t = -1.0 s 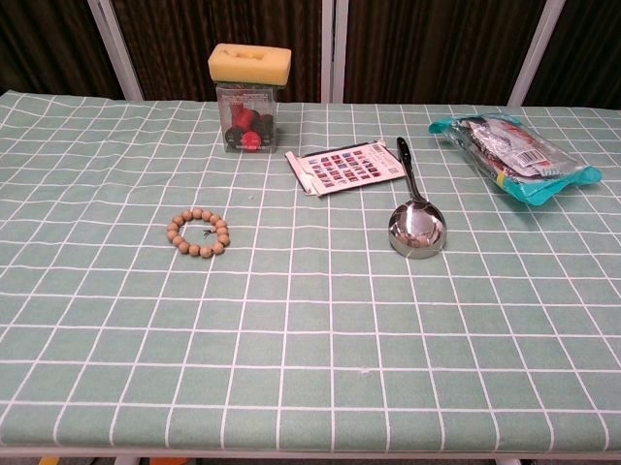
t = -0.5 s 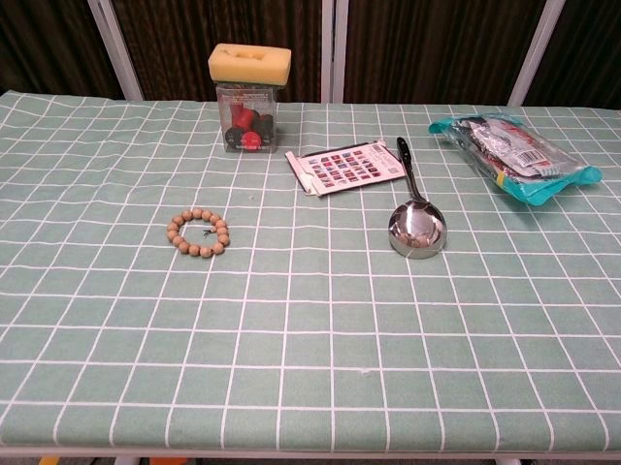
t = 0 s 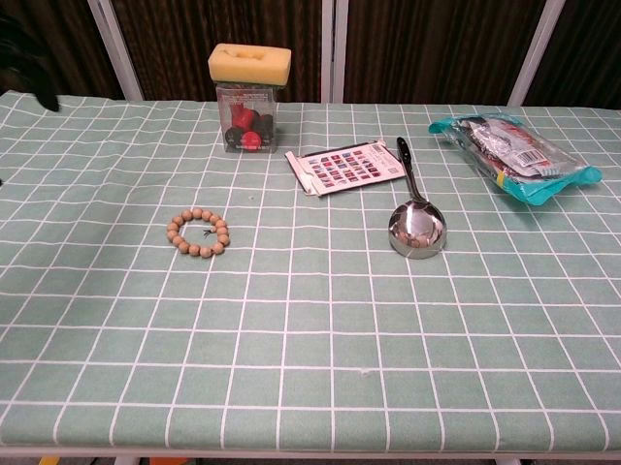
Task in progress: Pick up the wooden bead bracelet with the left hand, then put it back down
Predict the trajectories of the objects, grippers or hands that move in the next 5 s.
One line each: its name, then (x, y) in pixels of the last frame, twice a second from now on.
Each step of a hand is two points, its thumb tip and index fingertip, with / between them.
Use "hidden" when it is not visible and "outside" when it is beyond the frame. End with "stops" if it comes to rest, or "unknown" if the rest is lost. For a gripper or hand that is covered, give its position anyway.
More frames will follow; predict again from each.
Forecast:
wooden bead bracelet: (198, 232) (198, 232) (198, 232) (198, 233) (195, 236) (204, 219) (191, 152) (181, 104) (179, 110) (160, 96) (153, 96)
left robot hand: (1, 182)/(55, 108) (143, 233)/(191, 196) (156, 254)/(188, 223) (171, 259)/(187, 229) (183, 257)/(178, 238) (186, 214)/(172, 208) (165, 134)/(168, 134) (136, 76)/(160, 99) (120, 54)/(164, 99) (141, 77)/(144, 78) (148, 90)/(152, 76)

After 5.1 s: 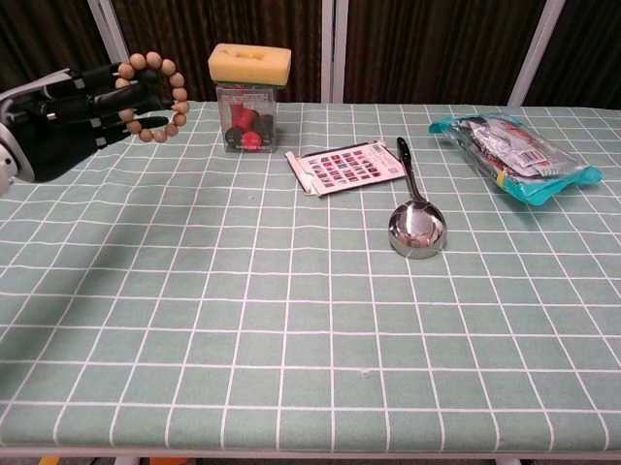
wooden bead bracelet: (152, 97) (154, 144) (158, 157) (158, 162) (158, 165) (167, 163) (180, 156) (187, 152) (189, 150) (209, 182) (231, 232)
left robot hand: (148, 91)/(155, 77) (155, 116)/(152, 123) (153, 109)/(151, 141) (152, 110)/(151, 147) (160, 124)/(153, 152) (161, 123)/(159, 157) (154, 117)/(165, 165) (137, 113)/(178, 162) (149, 83)/(183, 166) (121, 104)/(138, 110) (53, 107)/(61, 33)

